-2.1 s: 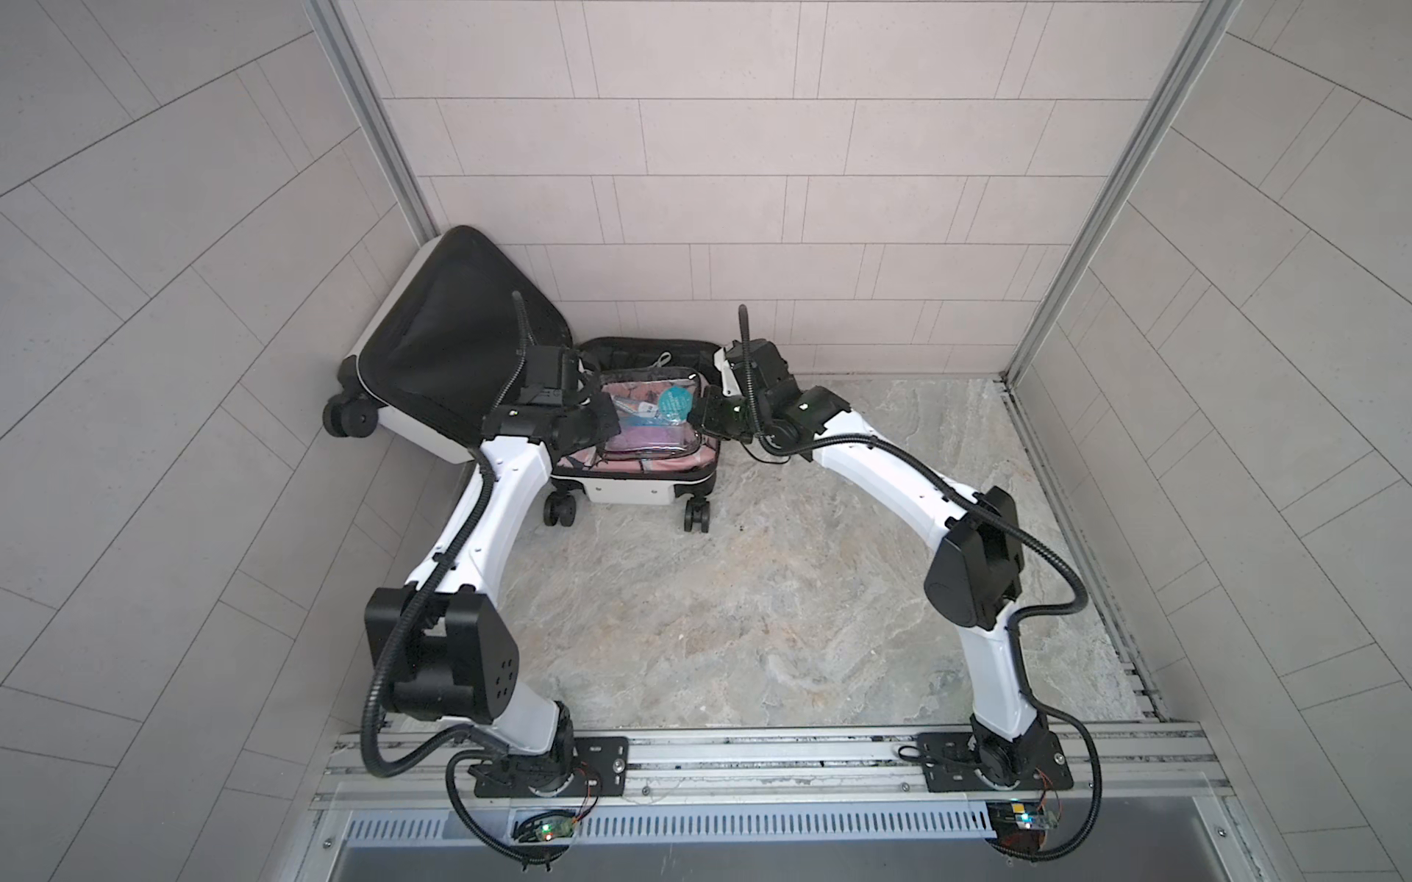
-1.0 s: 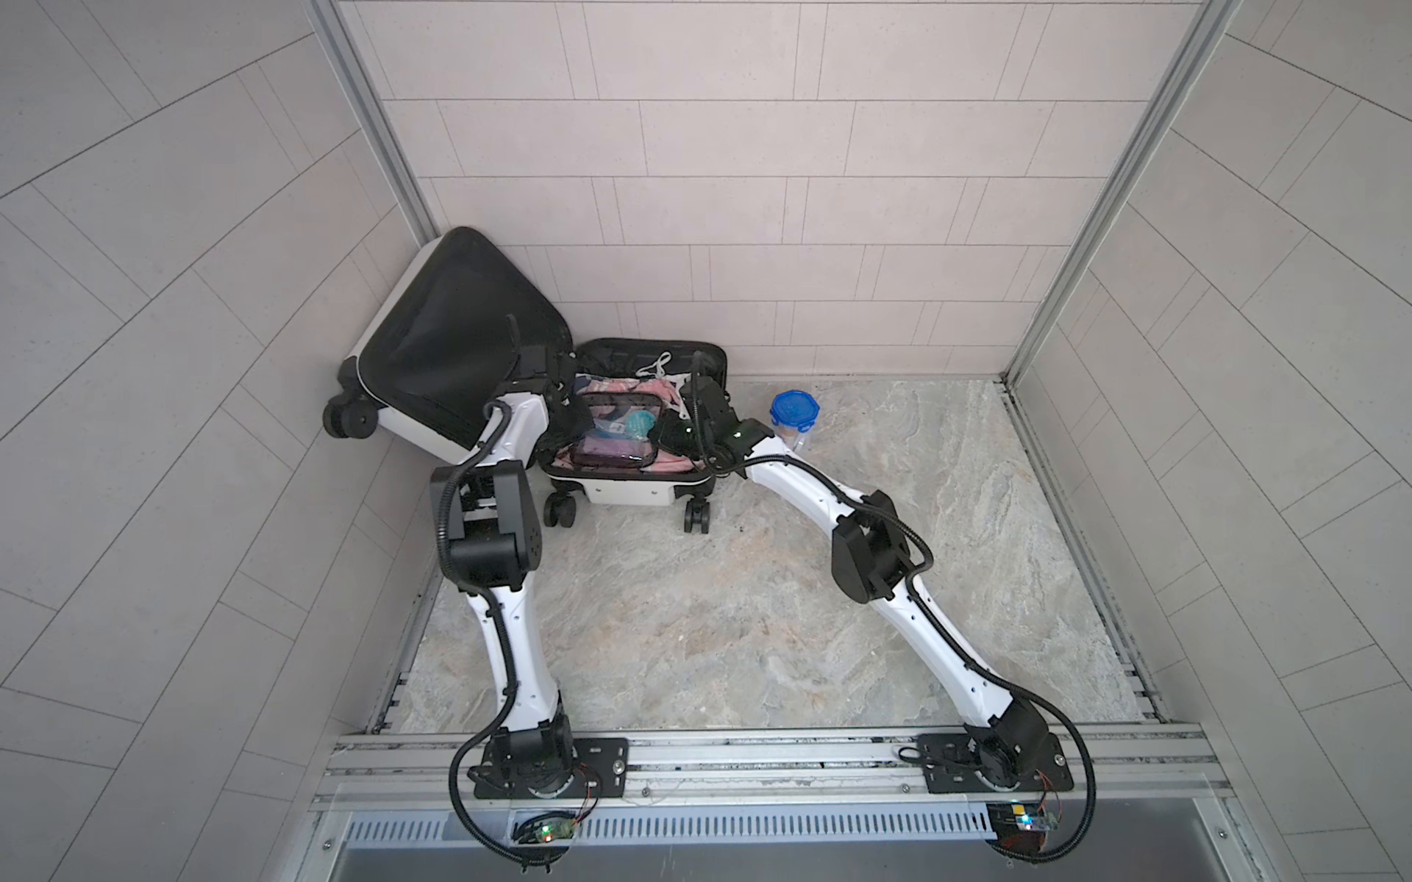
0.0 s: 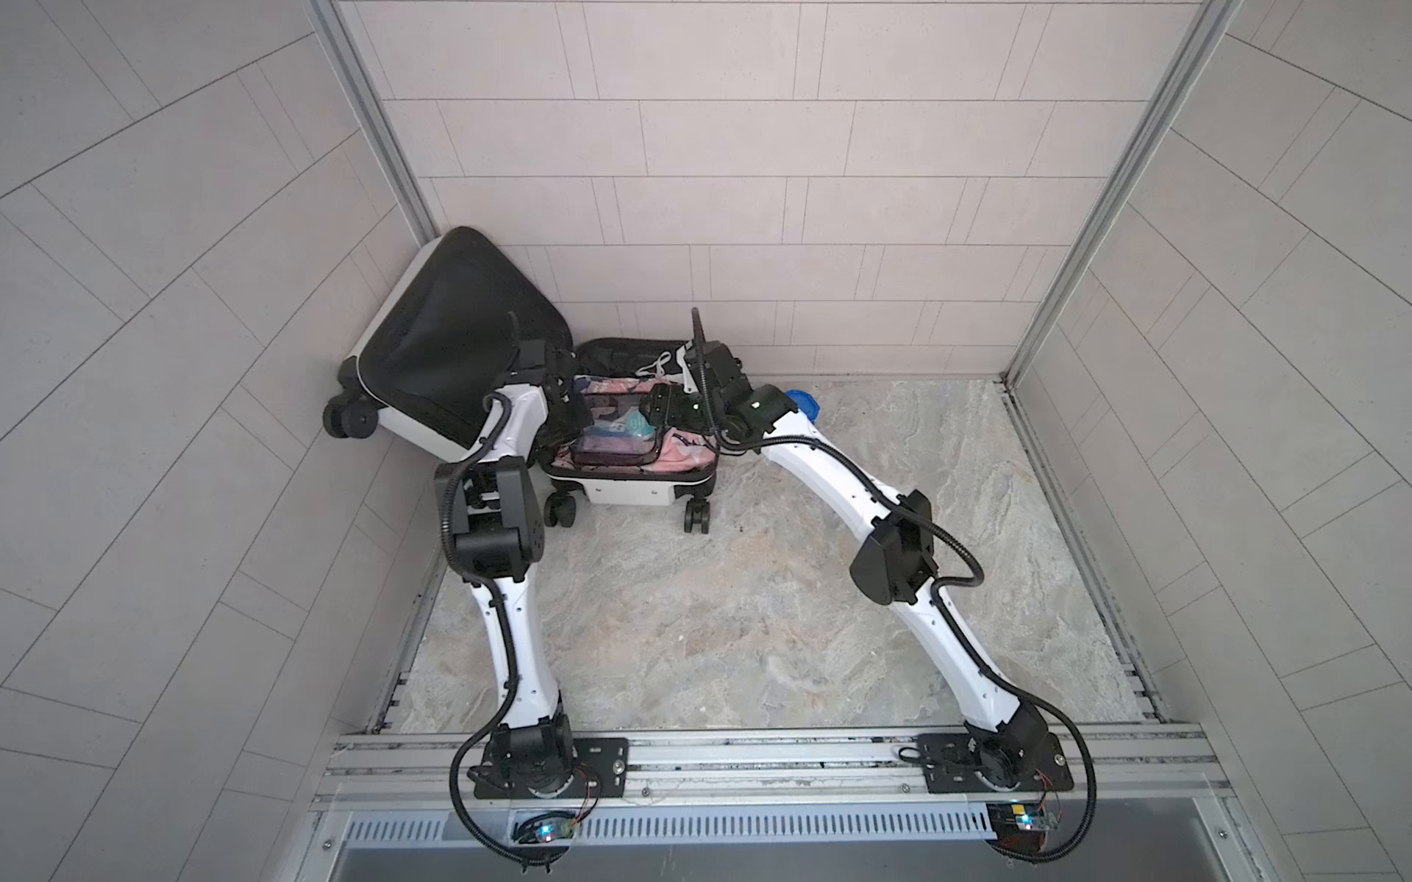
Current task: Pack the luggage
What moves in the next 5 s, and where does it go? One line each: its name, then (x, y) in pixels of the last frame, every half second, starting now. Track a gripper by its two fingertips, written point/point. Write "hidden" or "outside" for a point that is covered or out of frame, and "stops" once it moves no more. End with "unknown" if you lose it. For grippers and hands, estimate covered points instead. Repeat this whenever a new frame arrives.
clear container with blue lid: (792, 426) (792, 426) (792, 426) (792, 426) (792, 426) (792, 426) (791, 426) (785, 430) (778, 439) (772, 448) (763, 460)
left gripper: (582, 401)/(587, 428) (600, 401)/(604, 428) (631, 400)/(636, 425) (660, 443)/(664, 470) (685, 517)/(690, 547) (693, 531)/(697, 562) (691, 533)/(696, 564) (692, 522)/(694, 553) (706, 502)/(717, 532) (735, 483)/(768, 509) (737, 477)/(770, 504)
right gripper: (653, 390)/(653, 419) (702, 385)/(702, 417) (774, 394)/(774, 428) (790, 399)/(793, 434) (768, 403)/(778, 436) (758, 403)/(771, 436) (753, 403)/(766, 434) (754, 402)/(763, 433) (757, 402)/(761, 431) (763, 404)/(761, 430) (756, 415)/(767, 448)

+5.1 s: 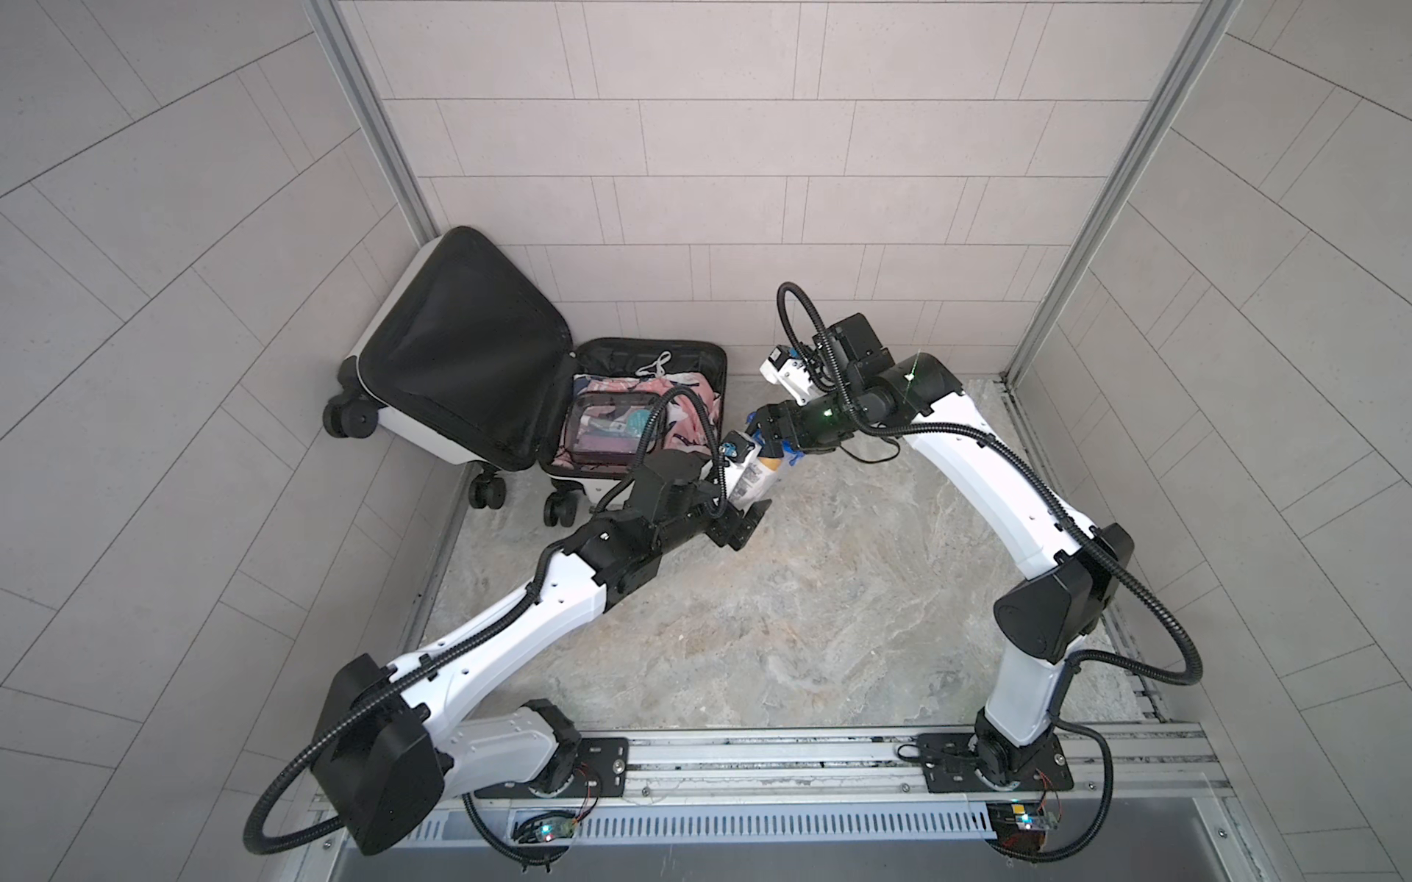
clear container with blue lid: (761, 463) (763, 465) (767, 470) (748, 458) (709, 416) (701, 401) (697, 420) (695, 425) stops
left gripper: (737, 476)/(770, 503) (735, 476)/(768, 497) (737, 483)/(768, 506) (720, 472)/(749, 497) (688, 429)/(716, 447) (685, 408)/(709, 419) (683, 424)/(707, 433) (681, 427)/(708, 437) (685, 417)/(713, 429) (679, 380)/(694, 400) (628, 355)/(633, 386)
right gripper: (755, 417)/(768, 452) (758, 411)/(769, 446) (764, 404)/(794, 432) (800, 391)/(844, 418) (851, 402)/(892, 431) (858, 441)/(895, 463) (859, 445)/(894, 469) (857, 447)/(892, 472) (855, 451)/(889, 475) (819, 462)/(847, 486) (761, 470)/(777, 493)

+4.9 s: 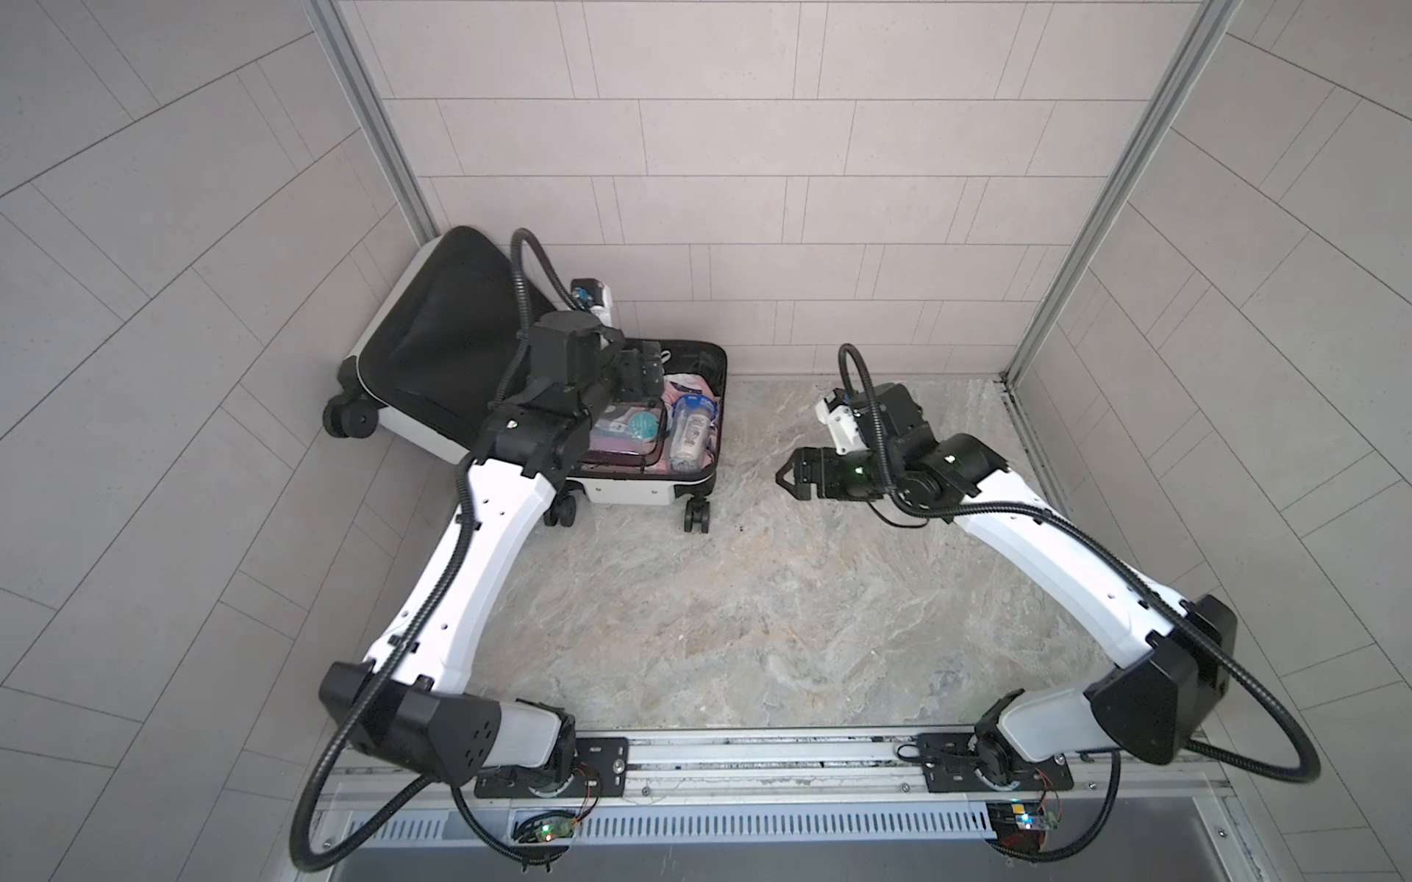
white hard-shell suitcase: (536, 386) (536, 386) (536, 386) (536, 386) (538, 384) (537, 384) (545, 385) (566, 388) (587, 391) (613, 404) (622, 419)
left gripper: (657, 351)/(660, 381) (524, 369)/(538, 400) (448, 369)/(468, 391) (411, 351)/(431, 373) (402, 344)/(422, 365) (397, 340)/(417, 360) (429, 346)/(449, 365) (507, 355)/(529, 374) (586, 364)/(610, 382) (693, 385)/(708, 413) (621, 369)/(633, 400)
right gripper: (777, 476)/(797, 498) (707, 451)/(713, 475) (684, 445)/(688, 467) (684, 443)/(688, 463) (695, 445)/(698, 463) (713, 440)/(718, 455) (730, 435)/(739, 446) (730, 441)/(738, 453) (730, 447)/(737, 460) (719, 455)/(728, 470) (727, 466)/(742, 476)

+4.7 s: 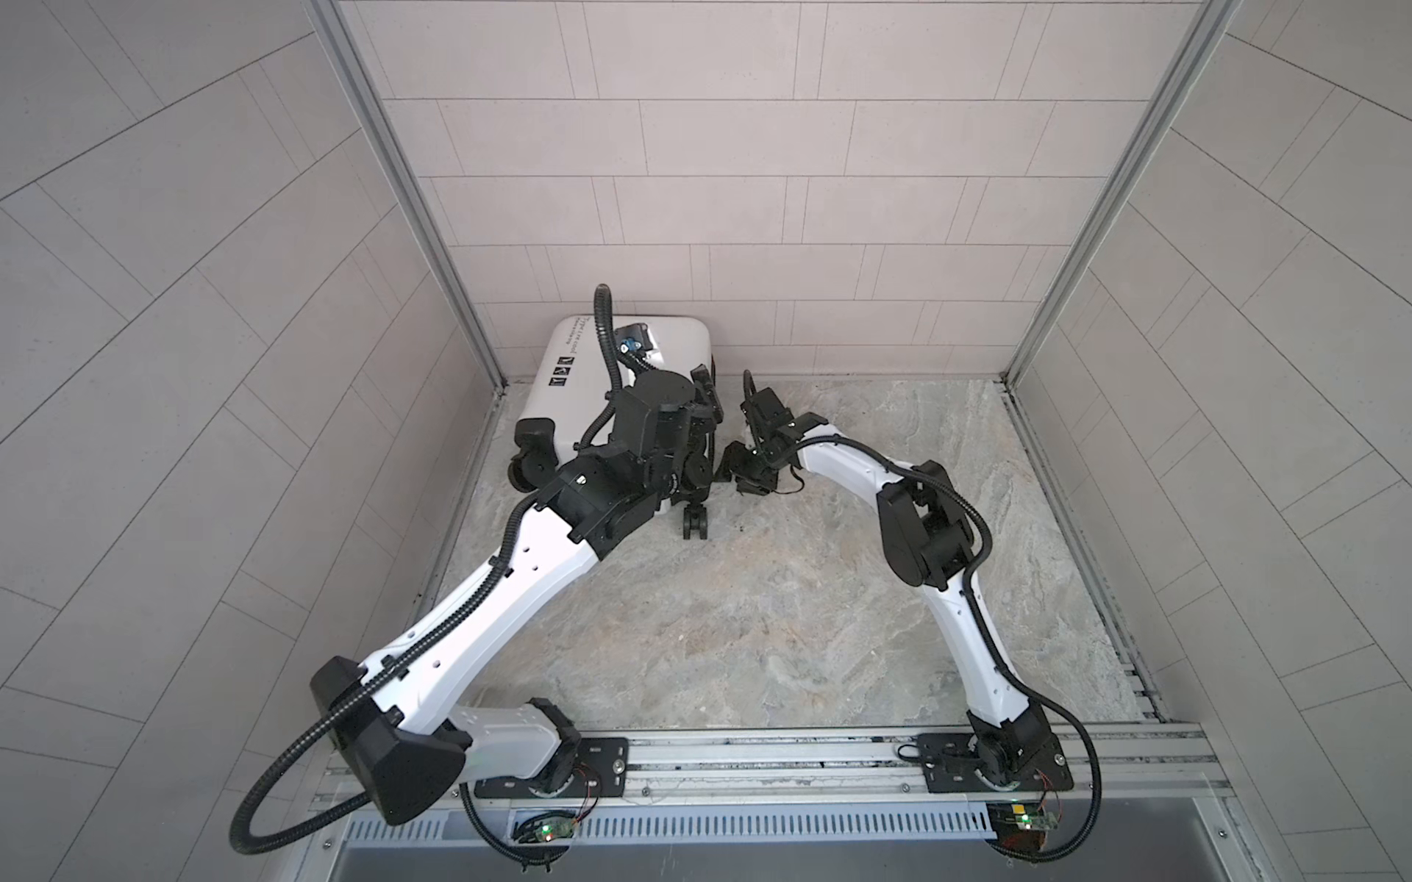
white hard-shell suitcase: (622, 419) (622, 419) (622, 419) (622, 419) (622, 419) (620, 421) (642, 440) (695, 458) (757, 472) (790, 468) (810, 454)
left gripper: (706, 379)/(719, 415) (565, 362)/(576, 390) (537, 421)/(547, 444) (518, 458)/(527, 476) (514, 461)/(523, 478) (506, 463)/(515, 481) (507, 446)/(520, 464) (558, 420)/(580, 438) (655, 407)/(677, 424) (715, 399)/(731, 417) (744, 388)/(755, 406)
right gripper: (715, 470)/(730, 483) (735, 463)/(750, 472) (693, 460)/(703, 486) (661, 461)/(669, 498) (643, 459)/(654, 499) (663, 450)/(674, 484) (703, 451)/(714, 489) (773, 468)/(783, 509) (841, 496)/(849, 539) (871, 502)/(876, 546) (885, 494)/(887, 538)

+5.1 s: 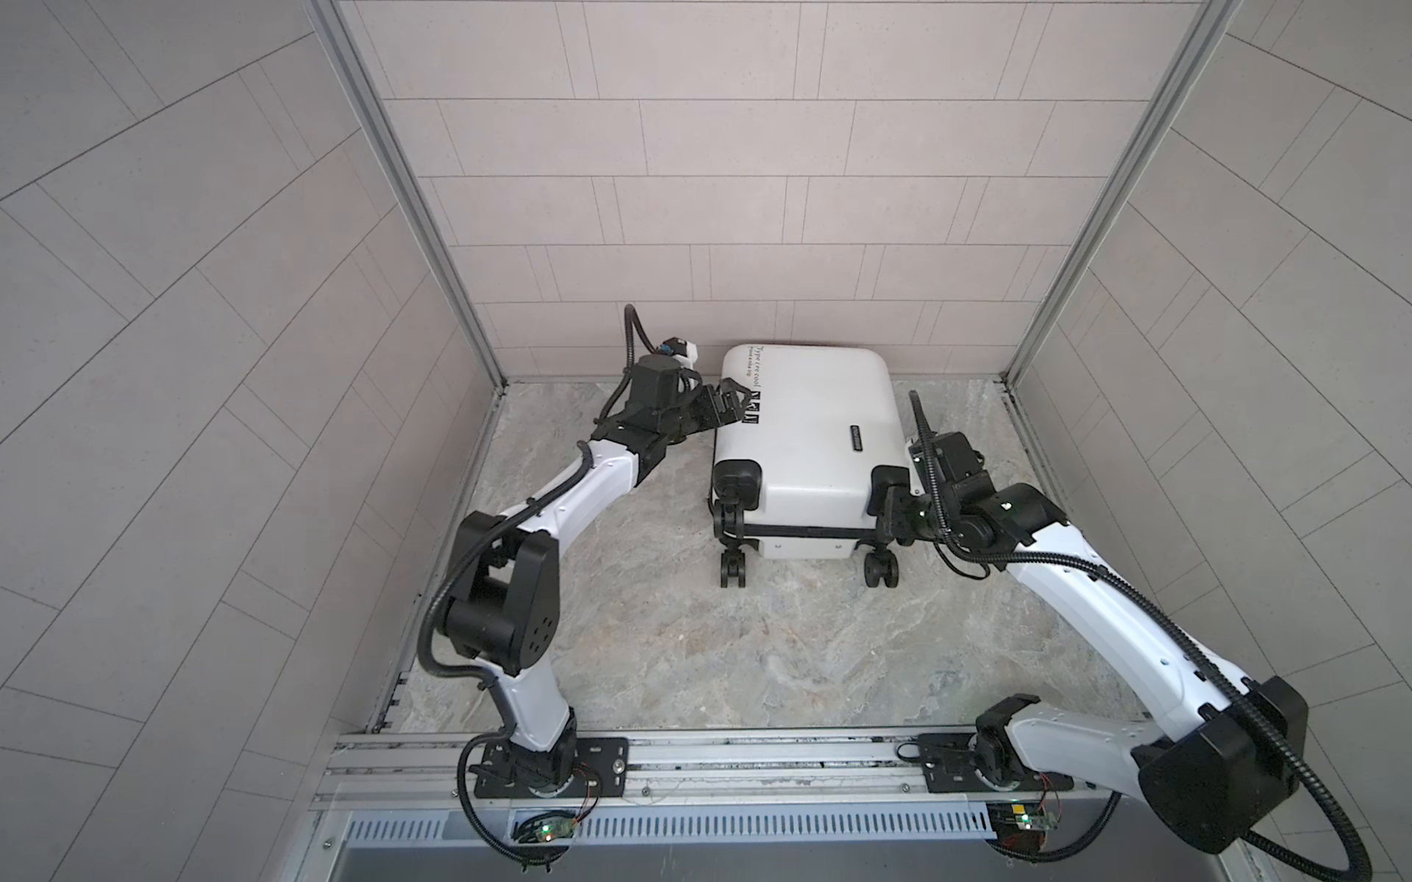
white hard-shell suitcase: (810, 454) (810, 454) (810, 454) (812, 454) (822, 453) (836, 450) (853, 447) (863, 445) stops
left gripper: (737, 384)/(750, 404) (698, 400)/(695, 436) (665, 481)/(664, 517) (679, 498)/(681, 531) (723, 498)/(723, 528) (748, 505)/(743, 537) (764, 516)/(753, 551) (773, 524)/(757, 563) (779, 535)/(762, 570) (785, 539)/(770, 564) (786, 527)/(774, 543)
right gripper: (885, 494)/(887, 538) (882, 492)/(884, 538) (886, 486)/(885, 533) (859, 499)/(867, 541) (844, 504)/(854, 545) (834, 507)/(846, 549) (827, 510)/(841, 552) (813, 514)/(829, 555) (804, 517)/(819, 556) (814, 516)/(828, 553) (816, 516)/(832, 553)

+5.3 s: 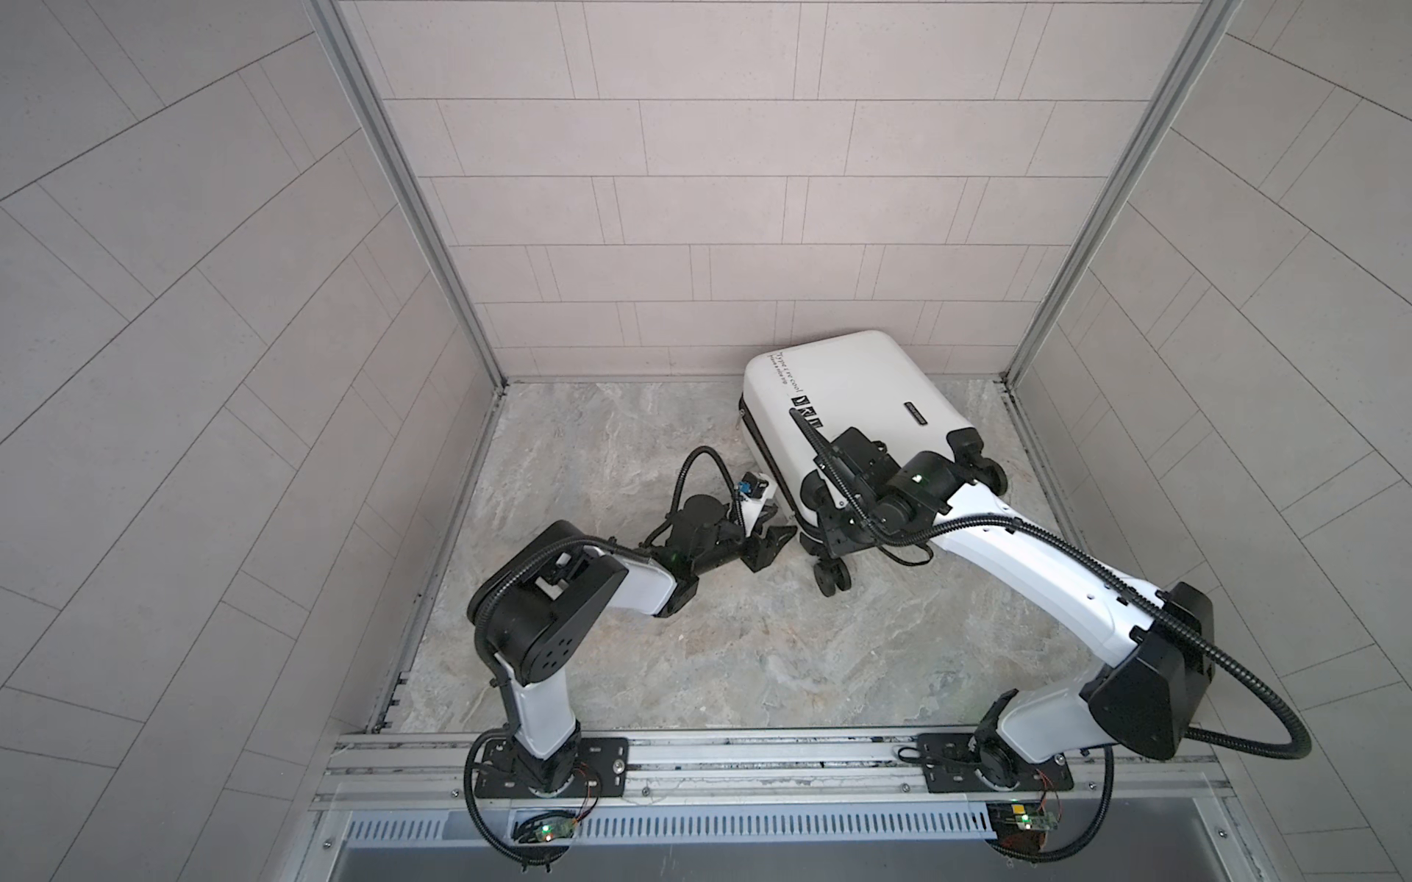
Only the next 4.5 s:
right gripper: (816, 516)/(832, 553) (816, 516)/(832, 553) (813, 514)/(829, 551) (810, 511)/(825, 549) (804, 508)/(820, 545) (790, 503)/(805, 538) (798, 502)/(812, 538) (894, 477)/(898, 519) (928, 467)/(931, 507) (930, 460)/(936, 498)

